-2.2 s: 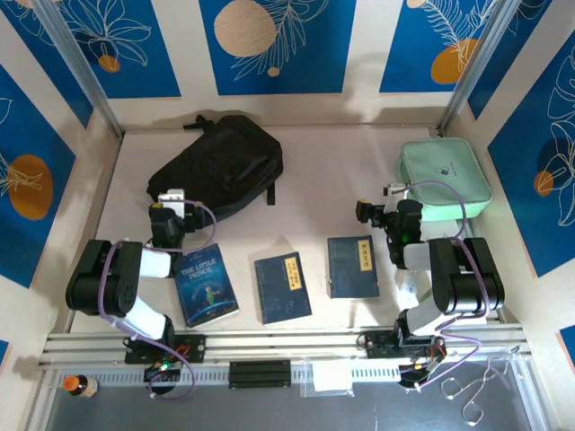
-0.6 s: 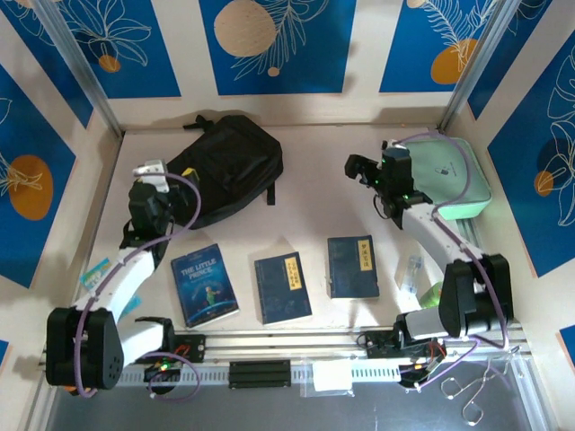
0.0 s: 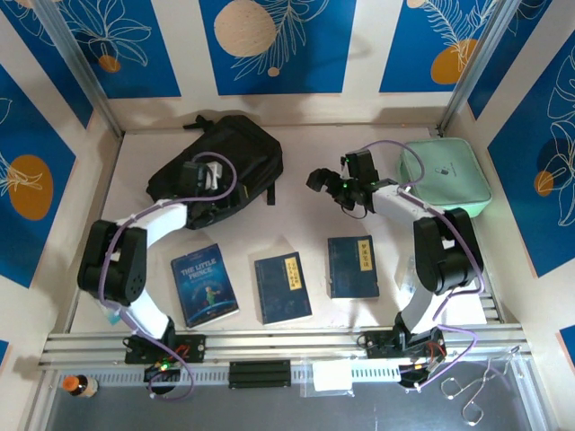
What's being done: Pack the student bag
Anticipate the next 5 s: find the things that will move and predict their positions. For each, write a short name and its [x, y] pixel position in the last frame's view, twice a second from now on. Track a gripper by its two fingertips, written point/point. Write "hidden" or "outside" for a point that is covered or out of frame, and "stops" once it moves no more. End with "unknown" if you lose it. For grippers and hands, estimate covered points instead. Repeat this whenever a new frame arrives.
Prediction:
black backpack: [220, 170] [246, 178] [250, 179] [254, 181] stops
robot's left gripper: [219, 198]/[242, 193] [281, 200]/[302, 199] [273, 179]/[295, 180] [270, 204]/[284, 200] [280, 206]/[289, 202] [285, 195]/[291, 193] [286, 199]/[294, 196] [289, 198]/[296, 196] [292, 198]/[292, 198] [290, 191]/[290, 191] [286, 201]/[286, 201]
robot's right gripper: [312, 183]/[335, 196] [319, 187]/[340, 203] [303, 182]/[322, 195] [297, 189]/[307, 196] [302, 202]/[307, 206] [302, 204]/[307, 208] [302, 205]/[306, 208] [302, 204]/[306, 208] [302, 204]/[307, 208] [304, 183]/[314, 192] [298, 188]/[305, 195]

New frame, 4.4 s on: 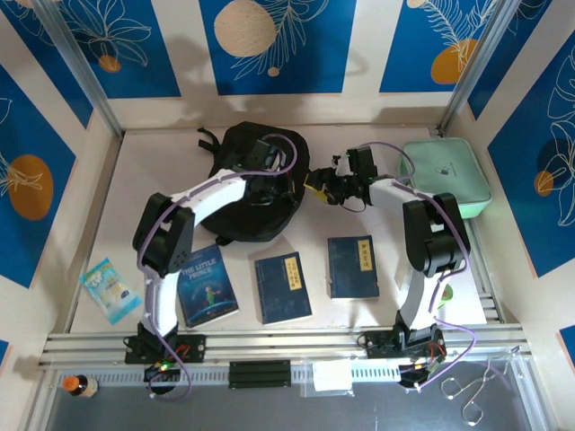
black backpack: [257, 182] [257, 182] [258, 181] [261, 177] [263, 176] [265, 176] [267, 176] [270, 176] [275, 177] [283, 176] [283, 176]
robot's left gripper: [291, 191]/[291, 191] [287, 199]/[287, 199] [277, 208]/[277, 208] [244, 223]/[244, 223] [244, 217]/[244, 217] [266, 217]/[266, 217] [267, 217]/[267, 217] [229, 219]/[229, 219] [254, 234]/[254, 234] [290, 233]/[290, 233] [292, 229]/[292, 229]
robot's right gripper: [305, 185]/[314, 193] [298, 187]/[307, 196] [301, 190]/[301, 190] [304, 189]/[305, 189] [303, 185]/[313, 194] [279, 204]/[294, 221] [286, 216]/[287, 218] [293, 211]/[295, 212] [305, 210]/[306, 211] [330, 192]/[339, 201] [318, 207]/[330, 226]

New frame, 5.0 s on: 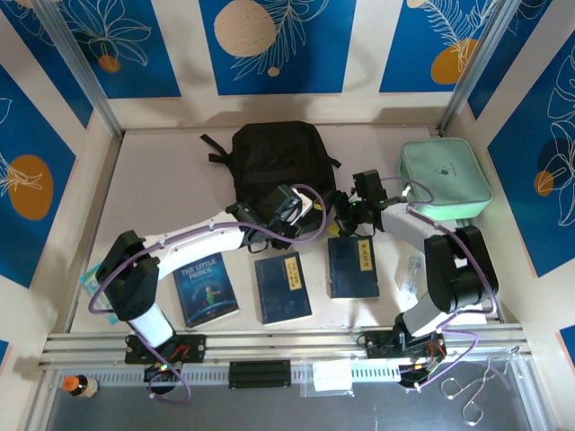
black backpack: [283, 176] [285, 176] [286, 176] [287, 176] [291, 175] stops
robot's left gripper: [292, 229]/[292, 229] [280, 228]/[280, 228] [247, 225]/[247, 225] [247, 228]/[247, 228] [241, 216]/[241, 216] [228, 200]/[228, 200] [238, 211]/[248, 213] [248, 212]/[259, 216] [254, 219]/[257, 220] [256, 216]/[256, 216] [249, 216]/[249, 216]
robot's right gripper: [317, 208]/[329, 227] [314, 218]/[317, 222] [319, 217]/[321, 220] [320, 217]/[322, 220] [323, 215]/[325, 218] [327, 215]/[328, 217] [319, 205]/[330, 219] [312, 208]/[324, 224] [310, 210]/[321, 225] [297, 213]/[313, 231] [308, 220]/[310, 222]

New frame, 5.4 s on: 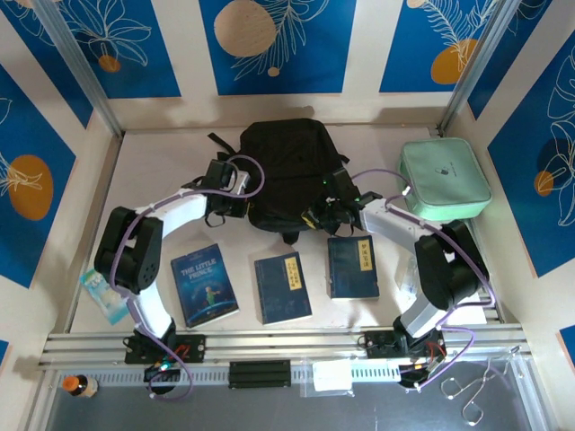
black backpack: [290, 174] [288, 175] [287, 176] [275, 174] [257, 174] stops
dark blue book with yellow label: [353, 267] [353, 267] [353, 267] [353, 267] [353, 267] [352, 262] [348, 237] [347, 231] stops
robot's left gripper: [243, 208]/[243, 208] [239, 205]/[239, 205] [244, 214]/[244, 214] [225, 206]/[225, 206] [190, 197]/[207, 194] [229, 185]/[258, 184] [286, 199]/[312, 198] [321, 216]/[340, 214] [323, 223]/[337, 221] [325, 226]/[335, 225] [329, 222]/[338, 220]
robot's right gripper: [308, 218]/[309, 219] [303, 214]/[304, 215] [305, 217]/[306, 218] [291, 213]/[295, 216] [306, 209]/[325, 220] [336, 232]/[355, 246] [337, 203]/[352, 217] [359, 211]/[370, 220] [367, 230]/[373, 234] stops

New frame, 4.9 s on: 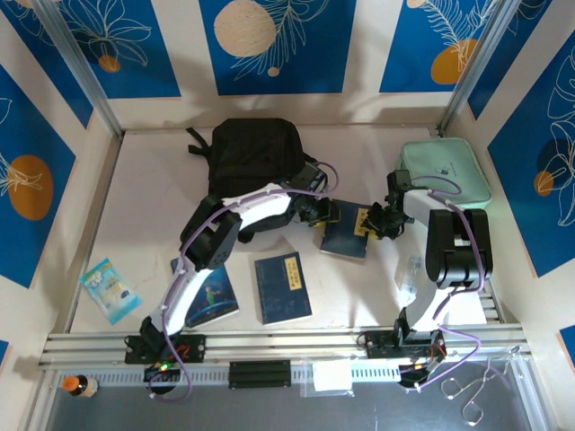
black backpack: [257, 174] [257, 174] [257, 174] [257, 174] [257, 174] [257, 174] [257, 174] [257, 174] [261, 175] [270, 176] [275, 177]
dark blue book with yellow label: [347, 229] [352, 221] [352, 222] [332, 191] [305, 157] [293, 137] [296, 137] [305, 144] [318, 152] [340, 163] [355, 171]
robot's left gripper: [328, 224]/[337, 221] [337, 215]/[343, 213] [338, 217]/[343, 216] [329, 203]/[330, 203] [281, 150]/[281, 150] [280, 141]/[280, 141] [283, 141]/[283, 140] [283, 151]/[284, 148] [264, 194]/[278, 186] [301, 213]/[315, 207] [308, 204]/[324, 204]
robot's right gripper: [366, 230]/[370, 234] [368, 227]/[370, 229] [367, 226]/[370, 229] [361, 210]/[371, 221] [335, 175]/[343, 194] [315, 157]/[317, 180] [311, 151]/[310, 168] [313, 154]/[313, 157] [337, 160]/[338, 162] [353, 178]/[354, 180] [370, 179]/[371, 180]

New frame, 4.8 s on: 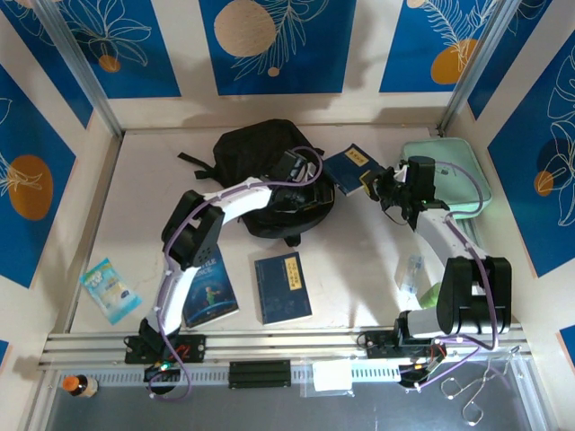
dark blue book with yellow label: [352, 170] [358, 173] [361, 175] [361, 176] [361, 178] [371, 175] [367, 181] [333, 200] [309, 191] [299, 181] [292, 182]
robot's left gripper: [316, 205]/[330, 201] [290, 198]/[304, 210] [275, 212]/[283, 226] [274, 214]/[282, 230] [275, 214]/[282, 228] [277, 208]/[280, 213] [267, 180]/[268, 181] [271, 171]/[272, 172] [277, 170]/[277, 170] stops
robot's right gripper: [363, 179]/[363, 180] [372, 182]/[373, 184] [372, 185]/[372, 186] [372, 186]/[372, 187] [372, 187]/[372, 189] [379, 186]/[380, 187] [383, 194]/[384, 195] [345, 207]/[346, 208] [323, 198]/[324, 200] [308, 182]/[308, 183] [293, 177]/[294, 178]

